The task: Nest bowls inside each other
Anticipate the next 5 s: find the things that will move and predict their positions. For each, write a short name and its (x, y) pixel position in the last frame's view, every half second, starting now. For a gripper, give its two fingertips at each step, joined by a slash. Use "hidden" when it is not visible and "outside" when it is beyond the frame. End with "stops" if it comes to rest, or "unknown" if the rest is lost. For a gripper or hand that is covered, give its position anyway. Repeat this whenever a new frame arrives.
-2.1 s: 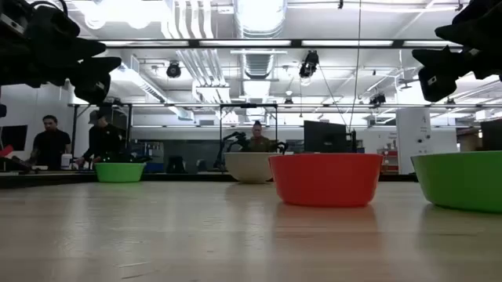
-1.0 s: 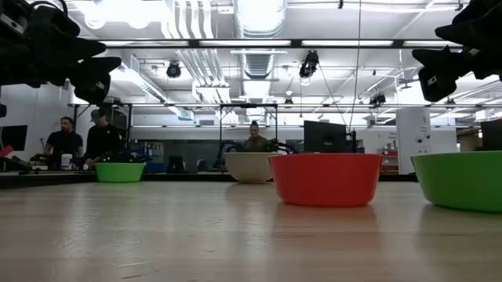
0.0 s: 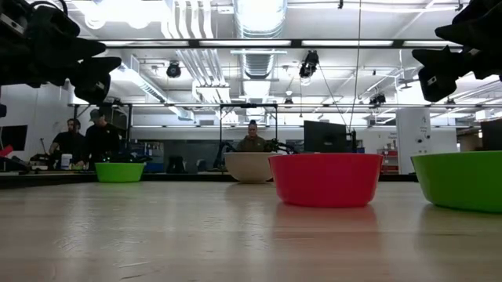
robot's left gripper: (120, 73)/(107, 61) (120, 73)/(107, 61) (120, 73)/(107, 61) (120, 73)/(107, 61) (120, 73)/(107, 61) (120, 73)/(107, 61) (120, 73)/(107, 61) (123, 75)/(110, 63) (126, 69)/(120, 59) (118, 56)/(117, 47) (95, 46)/(93, 39)

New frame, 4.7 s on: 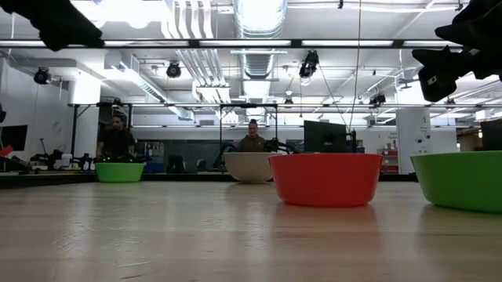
robot's left gripper: (109, 53)/(108, 46) (96, 38)/(93, 30) (112, 20)/(107, 9) (139, 23)/(133, 11) (149, 34)/(144, 22) (147, 66)/(149, 58) (141, 96)/(147, 89) (130, 79)/(137, 73) (118, 86)/(125, 82) (123, 104)/(131, 99) (123, 121)/(132, 116)

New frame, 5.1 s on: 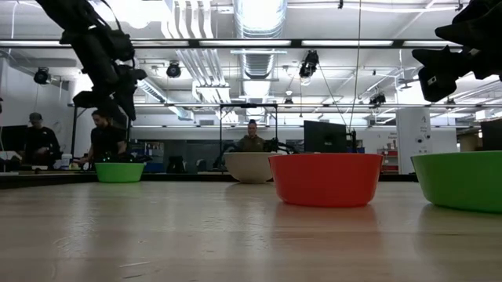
small green bowl: (120, 172) (120, 172) (120, 172) (120, 172) (120, 172) (121, 172) (121, 172) (116, 172) (118, 172) (131, 162) (142, 149)
robot's left gripper: (123, 124)/(132, 120) (123, 142)/(133, 139) (125, 151)/(135, 148) (125, 162)/(135, 160) (127, 168)/(136, 166) (129, 167)/(137, 165) (129, 167)/(135, 166) (130, 168)/(132, 167) (133, 165)/(134, 165) (145, 149)/(146, 149) (152, 133)/(152, 133)

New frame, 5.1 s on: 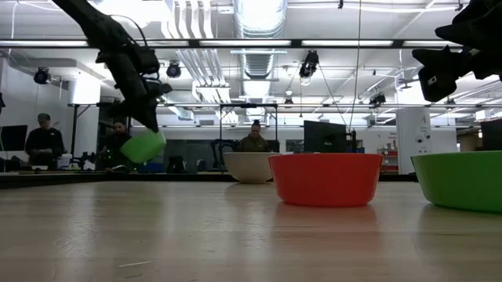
small green bowl: (144, 146) (158, 126) (172, 107) (190, 98) (204, 92) (225, 96) (236, 108) (245, 121) (248, 132) (248, 140) (249, 146)
robot's left gripper: (155, 130)/(155, 130) (168, 111)/(169, 110) (178, 93)/(178, 93) (194, 84)/(194, 84) (206, 78)/(206, 78) (224, 81)/(224, 81) (236, 93)/(236, 93) (244, 106)/(245, 106) (250, 119)/(250, 118) (248, 125)/(248, 125) (252, 130)/(252, 130)

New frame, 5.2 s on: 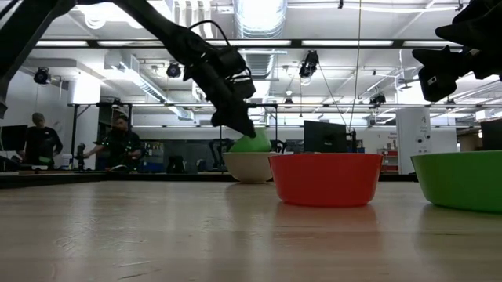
robot's left gripper: (251, 134)/(251, 134) (251, 137)/(251, 137) (252, 135)/(254, 134) (257, 120)/(259, 119) (266, 85)/(268, 82) (269, 67)/(270, 65) (254, 52)/(254, 50) (220, 39)/(220, 37) (199, 25)/(199, 22) (198, 23)/(197, 20) (189, 13)/(188, 11)

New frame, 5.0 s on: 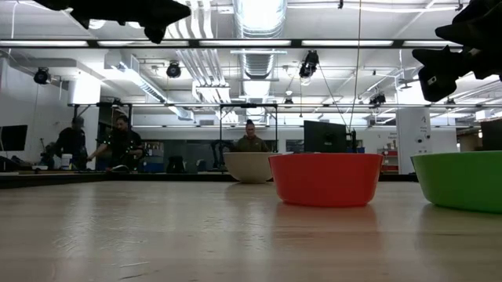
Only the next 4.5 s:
robot's left gripper: (189, 13)/(188, 11) outside (182, 1)/outside stops
robot's right gripper: (436, 35)/(415, 53) (436, 35)/(415, 53) (436, 35)/(415, 53) (436, 35)/(415, 53) (436, 35)/(415, 53) (436, 20)/(415, 40) (426, 7)/(409, 28) (404, 28)/(398, 48) (420, 57)/(420, 75) (460, 78)/(460, 96)

